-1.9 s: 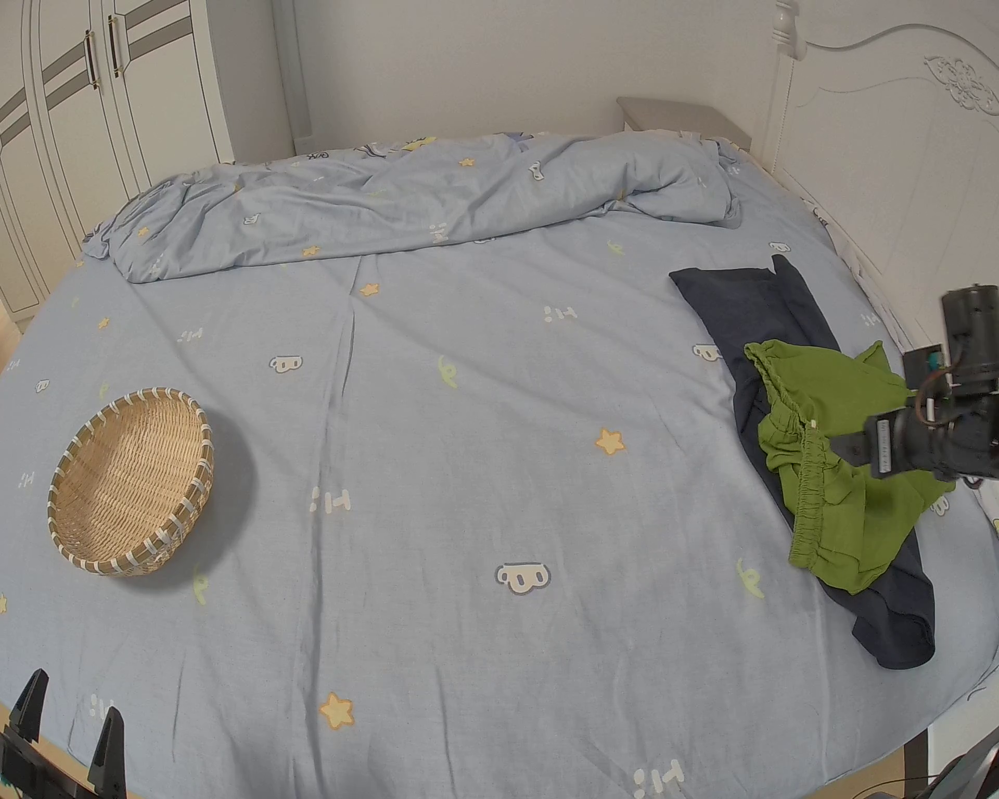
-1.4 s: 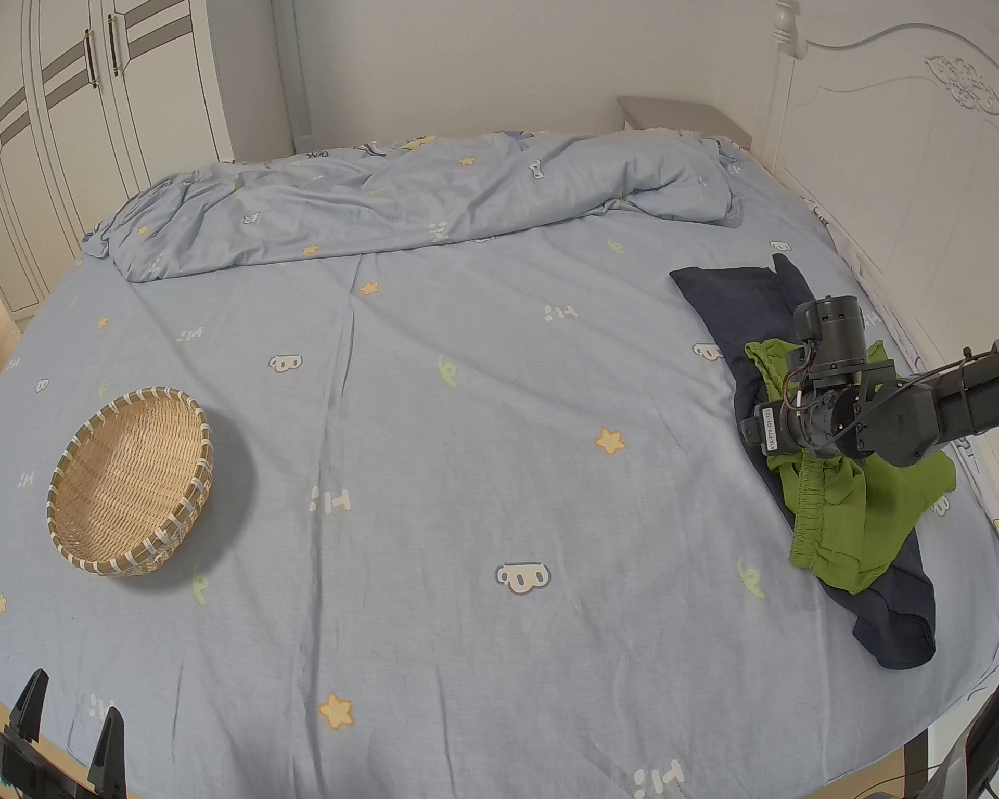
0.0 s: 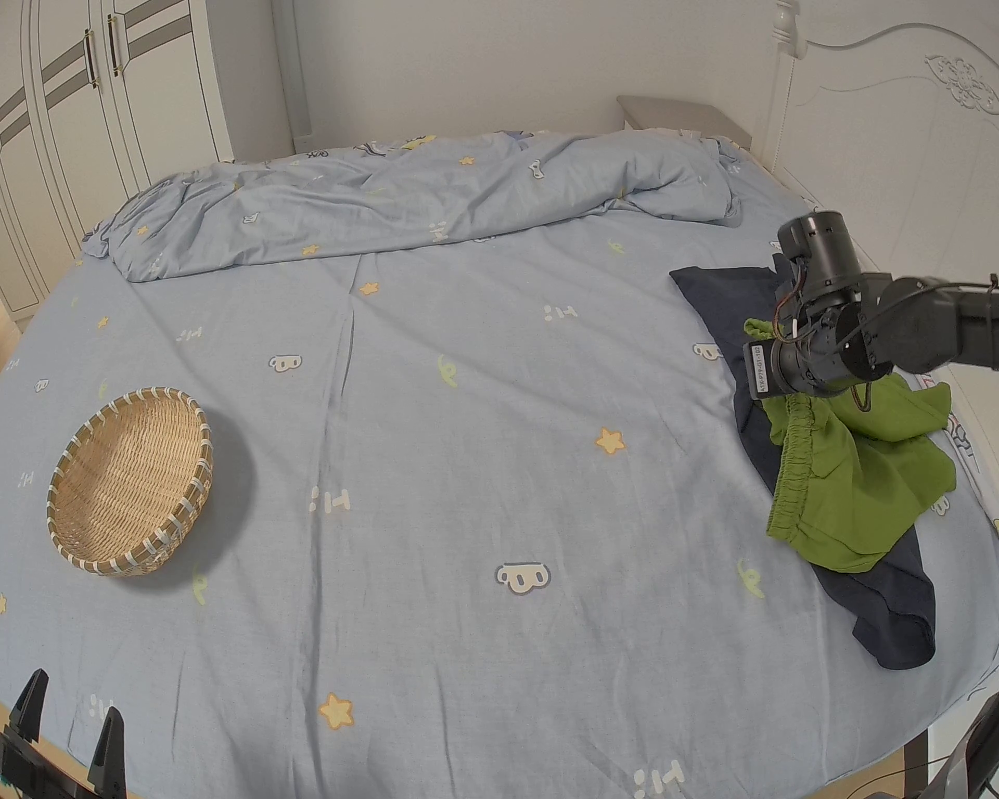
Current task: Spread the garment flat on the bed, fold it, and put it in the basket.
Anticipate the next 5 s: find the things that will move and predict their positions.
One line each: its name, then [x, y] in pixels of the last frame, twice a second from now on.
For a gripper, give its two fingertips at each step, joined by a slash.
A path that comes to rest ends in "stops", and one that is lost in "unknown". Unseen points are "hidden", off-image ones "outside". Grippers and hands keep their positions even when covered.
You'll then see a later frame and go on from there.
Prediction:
green shorts: [851, 449] [785, 484] [671, 496] [578, 524] [554, 565] stops
robot's left gripper: [44, 668]/[115, 707] [44, 668]/[115, 707] [44, 668]/[115, 707] [44, 668]/[115, 707] [44, 668]/[115, 707] [44, 668]/[116, 708] outside/[45, 668] [130, 589]/[165, 620] [286, 610]/[330, 629] [324, 661]/[364, 674] [358, 671]/[399, 687]
robot's right gripper: [765, 373]/[773, 371] [675, 374]/[685, 375] [561, 340]/[574, 338] [417, 381]/[433, 379] [349, 454]/[486, 419] [509, 432]/[618, 416] [645, 423]/[733, 425] [708, 438]/[782, 448] [738, 443]/[808, 456] [752, 443]/[820, 458] [752, 447]/[819, 462]

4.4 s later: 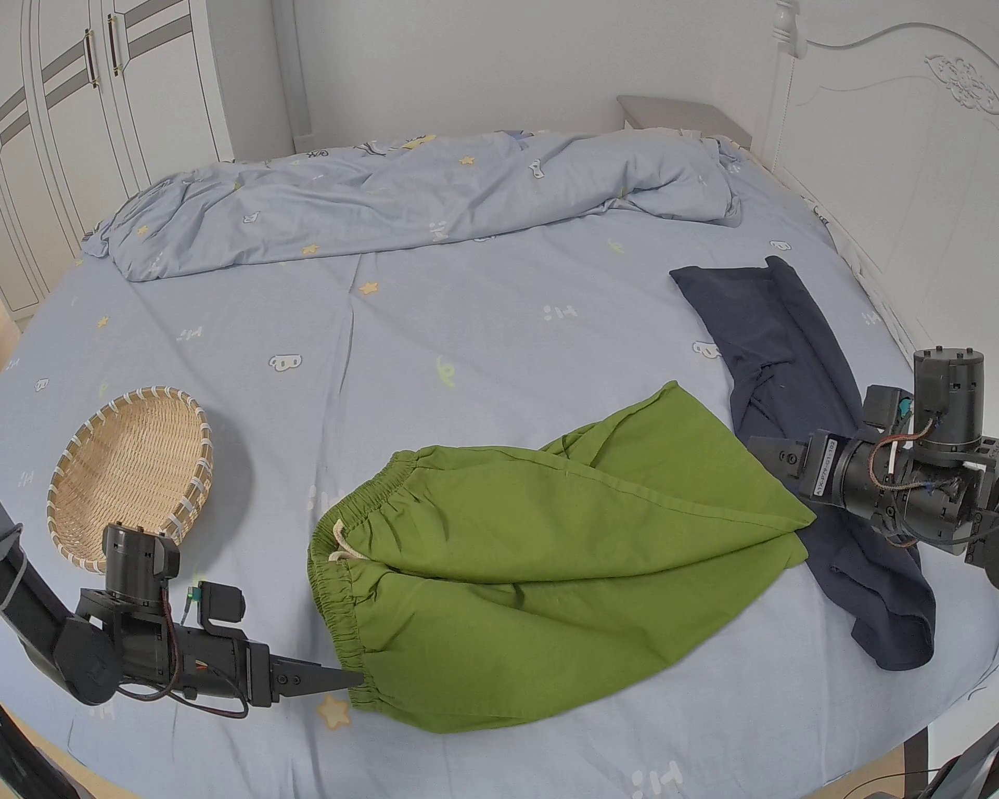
green shorts: [554, 565] [554, 565] [554, 565] [551, 565] [535, 568] [520, 571] [510, 573] [510, 573] [514, 573] [514, 596] [515, 618]
robot's left gripper: [319, 662]/[360, 676] [354, 670]/[394, 687] [364, 671]/[404, 687] [370, 682]/[374, 684] [292, 668]/[296, 669] [276, 679]/[280, 680] [277, 679]/[281, 679] [276, 678]/[280, 679] [273, 675]/[276, 675] [257, 704]/[261, 705] [253, 728]/[257, 728]
robot's right gripper: [752, 444]/[819, 459] [752, 447]/[819, 461] [752, 447]/[819, 462] [754, 448]/[821, 462] [741, 518]/[805, 524] [741, 596]/[794, 602] [726, 599]/[772, 607] [735, 598]/[752, 601] [758, 599]/[761, 599] [794, 651]/[798, 650] [773, 689]/[777, 688]

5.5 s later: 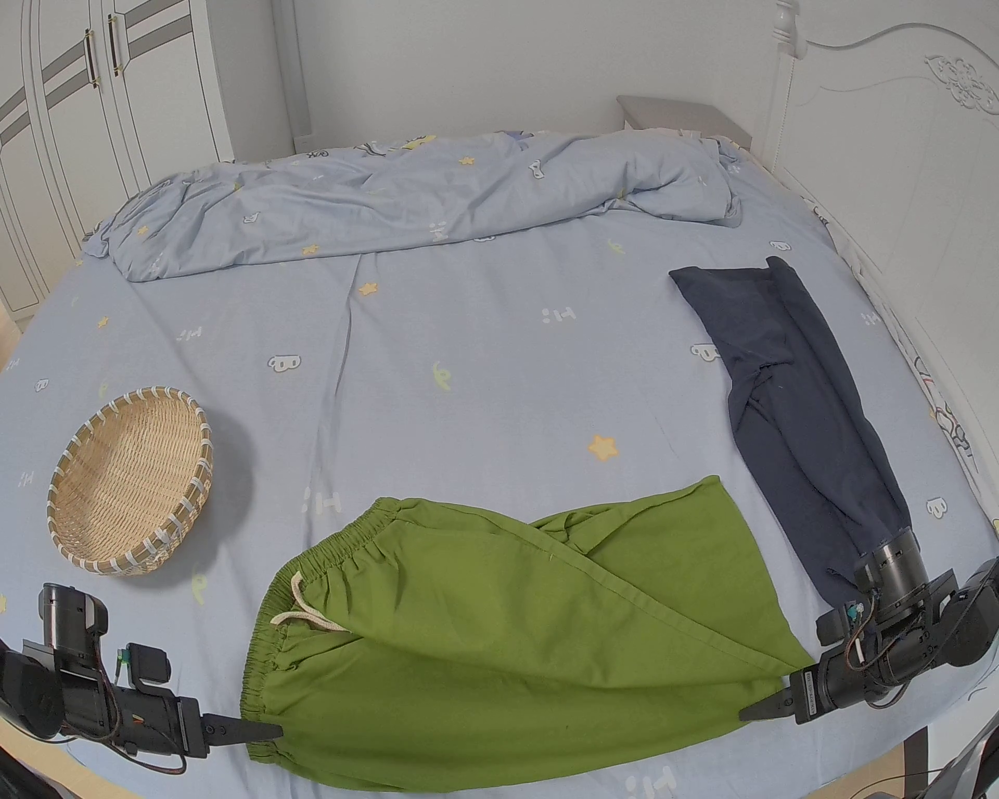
green shorts: [515, 641] [515, 641] [515, 641] [515, 641] [515, 641] [514, 640] [509, 634] [496, 623] [499, 630] stops
robot's left gripper: [250, 728]/[278, 729] [212, 681]/[252, 674] [209, 489]/[257, 456] [328, 467]/[386, 440] [354, 509]/[413, 486] [391, 524]/[398, 521] [363, 497]/[369, 494] [299, 481]/[305, 478] [316, 499]/[322, 496] stops
robot's right gripper: [745, 713]/[783, 700] [752, 693]/[807, 676] [794, 591]/[845, 581] [809, 498]/[858, 498] [805, 503]/[855, 503] [802, 508]/[852, 508] [801, 510]/[851, 510] [794, 531]/[844, 532] [764, 567]/[811, 573] [738, 575]/[785, 579] [759, 577]/[762, 578]

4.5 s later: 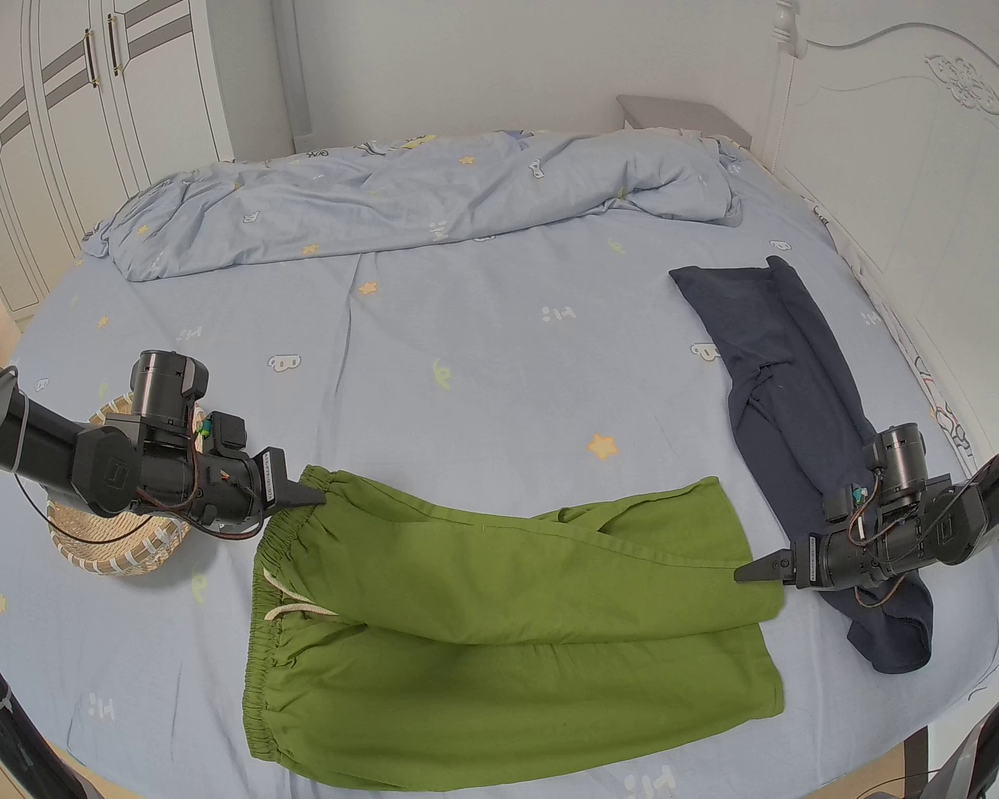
green shorts: [499, 630] [499, 630] [503, 627] [505, 615] [508, 603] [509, 584] [510, 563] [508, 554] [505, 550] [507, 557] [509, 562]
robot's left gripper: [318, 499]/[324, 496] [317, 499]/[323, 496] [306, 495]/[312, 492] [300, 493]/[306, 491] [295, 478]/[301, 475] [278, 439]/[284, 436] [277, 424]/[283, 422] [268, 418]/[274, 416] [266, 413]/[271, 411] [254, 421]/[300, 406] [245, 433]/[296, 414]
robot's right gripper: [738, 575]/[785, 579] [759, 577]/[762, 578] [778, 540]/[782, 539] [835, 495]/[838, 494] [805, 446]/[808, 445] [732, 353]/[735, 353] [697, 329]/[701, 329] [674, 324]/[678, 324] [669, 324]/[672, 324] [640, 328]/[695, 325] [665, 349]/[726, 351]

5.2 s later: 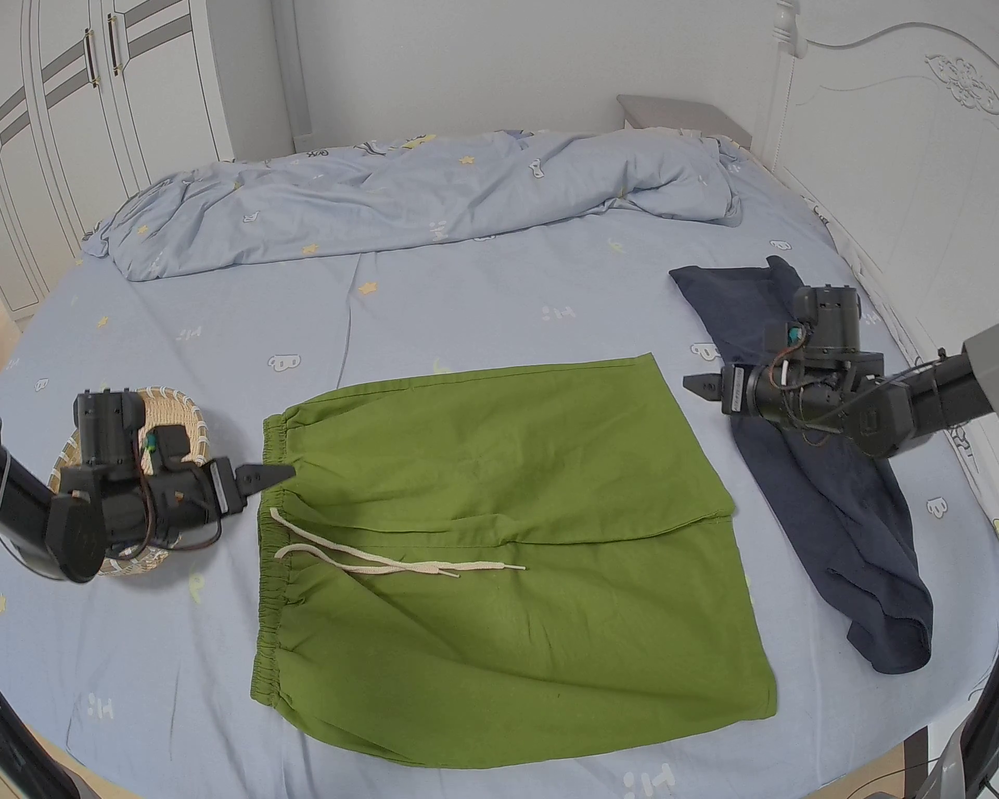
green shorts: [509, 562] [509, 562] [509, 562] [510, 562] [511, 562] [508, 565] [505, 567] [504, 573] [504, 580] [504, 587] [502, 574]
robot's left gripper: [240, 488]/[291, 467] [236, 669]/[267, 651] [261, 702]/[295, 687] [275, 682]/[308, 667] [280, 682]/[283, 680] [244, 695]/[248, 693] [245, 701]/[248, 700] [245, 702]/[248, 700] [243, 701]/[246, 699] [234, 714]/[237, 712] [222, 710]/[225, 708]
robot's right gripper: [689, 383]/[750, 386] [750, 495]/[812, 500] [754, 512]/[816, 512] [757, 509]/[818, 509] [758, 510]/[819, 510] [748, 606]/[804, 598] [730, 713]/[782, 701] [708, 712]/[758, 701] [738, 708]/[741, 708] [760, 739]/[764, 738] [774, 709]/[778, 707]

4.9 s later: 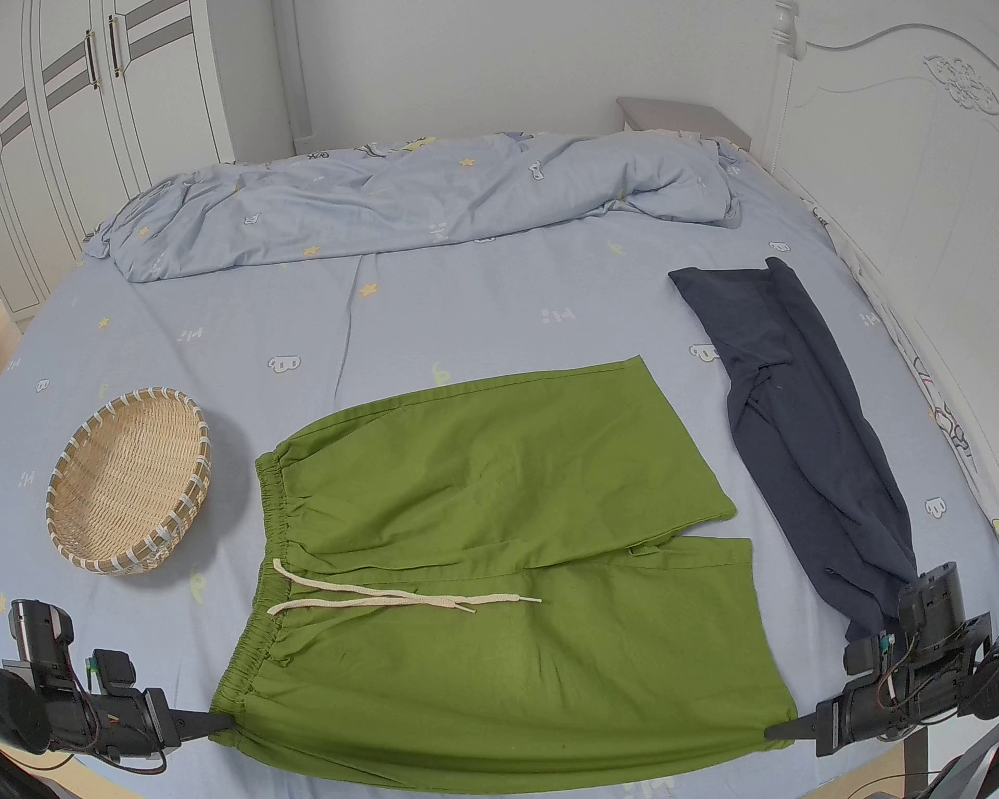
green shorts: [504, 588] [492, 518] [498, 467] [498, 460] [494, 469] [496, 473] [494, 470] [491, 465] stops
robot's left gripper: [225, 719]/[229, 717] [202, 627]/[205, 624] [207, 455]/[210, 451] [236, 441]/[240, 436] [244, 454]/[248, 449] [258, 456]/[262, 452] [258, 472]/[301, 433] [278, 460]/[324, 420] [284, 399]/[322, 347] [283, 433]/[323, 386] [260, 460]/[302, 412]
robot's right gripper: [773, 734]/[776, 732] [778, 552]/[782, 552] [761, 348]/[766, 350] [729, 323]/[734, 324] [694, 350]/[699, 351] [683, 372]/[688, 373] [642, 380]/[704, 388] [647, 383]/[708, 392] [662, 378]/[723, 388] [681, 375]/[738, 392] [705, 369]/[754, 395]

